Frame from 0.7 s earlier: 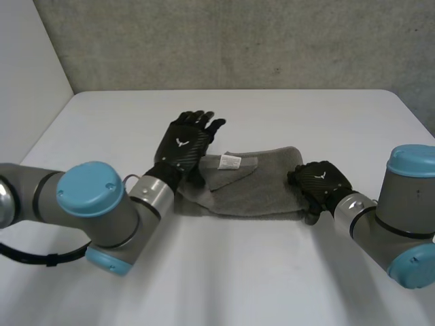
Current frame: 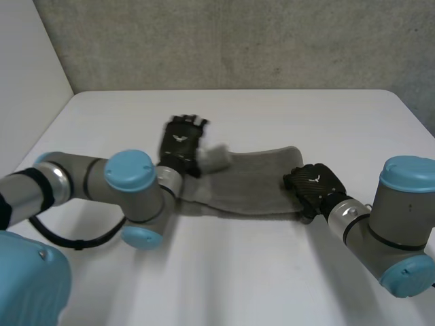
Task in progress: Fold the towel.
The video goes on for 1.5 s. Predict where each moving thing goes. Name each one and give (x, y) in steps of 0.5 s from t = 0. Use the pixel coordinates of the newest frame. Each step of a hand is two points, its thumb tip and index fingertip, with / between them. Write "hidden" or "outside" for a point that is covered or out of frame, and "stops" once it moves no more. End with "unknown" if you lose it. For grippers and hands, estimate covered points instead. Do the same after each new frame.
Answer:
gray towel: (239, 183) (241, 186) (249, 189) (227, 183)
left robot hand: (198, 175)/(207, 122) (172, 182)/(176, 125) (161, 157)/(165, 86) (156, 156)/(160, 83)
right robot hand: (305, 220)/(285, 181) (305, 208)/(290, 178) (282, 195)/(269, 175) (166, 206)/(160, 185)

